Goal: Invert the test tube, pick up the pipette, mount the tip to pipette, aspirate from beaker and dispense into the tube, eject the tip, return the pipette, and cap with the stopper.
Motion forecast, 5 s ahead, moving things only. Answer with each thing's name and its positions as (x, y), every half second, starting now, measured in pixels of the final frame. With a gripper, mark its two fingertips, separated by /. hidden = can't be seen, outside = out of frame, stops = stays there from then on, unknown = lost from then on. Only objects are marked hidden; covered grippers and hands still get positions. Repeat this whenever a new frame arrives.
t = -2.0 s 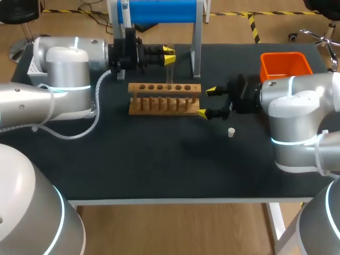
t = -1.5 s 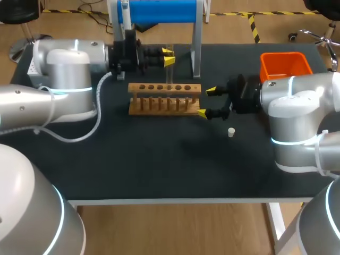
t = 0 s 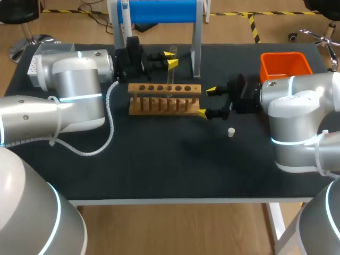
clear glass test tube: (171, 72) (171, 72) (171, 72) (169, 75) (170, 76) (170, 78) stops
robot's left gripper: (176, 57)/(178, 60) (176, 56)/(178, 60) (176, 57)/(178, 61) (174, 60)/(176, 64) (174, 61)/(175, 66) (174, 62)/(176, 66) (173, 65)/(175, 69) (173, 67)/(175, 71) (172, 64)/(177, 74) (161, 56)/(169, 73) (142, 56)/(153, 73)

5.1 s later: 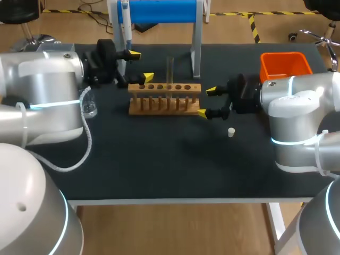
robot's left gripper: (141, 56)/(153, 74) (118, 56)/(132, 71) (54, 63)/(76, 72) (39, 67)/(64, 73) (33, 71)/(60, 74) (21, 66)/(46, 69) (25, 64)/(49, 66) (32, 61)/(56, 63) (34, 57)/(57, 59) (39, 55)/(55, 57) (46, 54)/(54, 55)

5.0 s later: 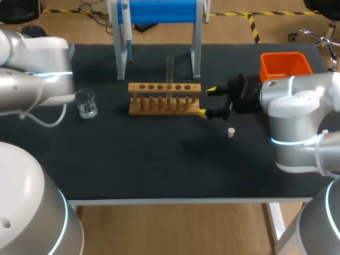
robot's left gripper: (46, 54)/(54, 55) (48, 56)/(53, 57) (49, 57)/(53, 57) (49, 57)/(53, 57) (50, 57)/(53, 57) (51, 57)/(53, 58) (49, 55)/(51, 55) (46, 48)/(48, 48) (43, 36)/(45, 36) (72, 26)/(74, 27) (65, 29)/(67, 30)

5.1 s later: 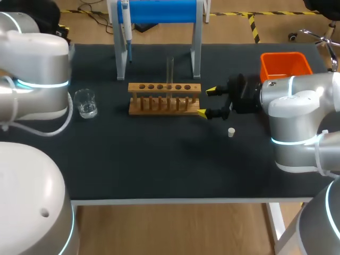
translucent blue pipette tip: hidden (109, 44) (136, 55) (134, 55) (156, 66) (171, 76) (171, 78) stops
robot's left gripper: (65, 29)/(67, 30) (107, 32)/(108, 34) (137, 45)/(138, 46) (135, 44)/(136, 46) (157, 56)/(158, 57) (173, 66)/(174, 68) (175, 70)/(176, 72) stops
robot's right gripper: (197, 112)/(205, 94) (197, 112)/(205, 94) (197, 112)/(205, 94) (197, 112)/(205, 94) (197, 112)/(205, 94) (197, 112)/(205, 94) (197, 112)/(205, 94) (197, 108)/(203, 90) (210, 107)/(211, 85) (217, 103)/(211, 80) (195, 94)/(190, 73)

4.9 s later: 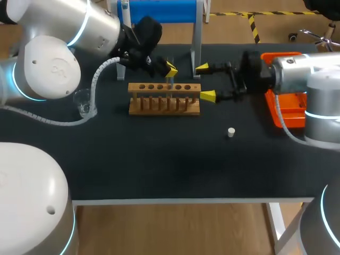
translucent blue pipette tip: (172, 80) (172, 80) (172, 80) (172, 80) (176, 80) (184, 79) (191, 78) (232, 84) (257, 94) (263, 101) (263, 102)
robot's left gripper: (175, 71)/(176, 72) (175, 71)/(176, 72) (175, 71)/(176, 72) (175, 71)/(176, 72) (175, 71)/(176, 72) (175, 70)/(176, 73) (171, 63)/(181, 80) stops
robot's right gripper: (198, 94)/(194, 73) (182, 92)/(179, 72) (171, 92)/(168, 72) (167, 92)/(165, 74) (165, 83)/(165, 80) (166, 81)/(166, 80) (185, 80)/(184, 78) (228, 82)/(227, 81) (254, 97)/(253, 96) (257, 104)/(257, 103) (257, 104)/(257, 103)

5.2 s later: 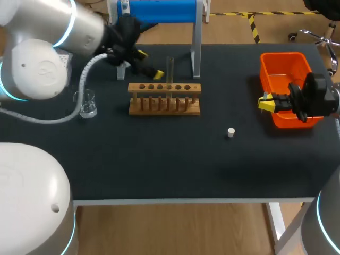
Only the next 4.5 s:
robot's left gripper: (145, 58)/(160, 73) (97, 43)/(119, 53) (99, 41)/(123, 48) (103, 42)/(127, 49) (108, 35)/(132, 41) (113, 27)/(137, 33) (114, 20)/(138, 23) (117, 17)/(142, 19) (121, 19)/(138, 20) (121, 18)/(137, 19)

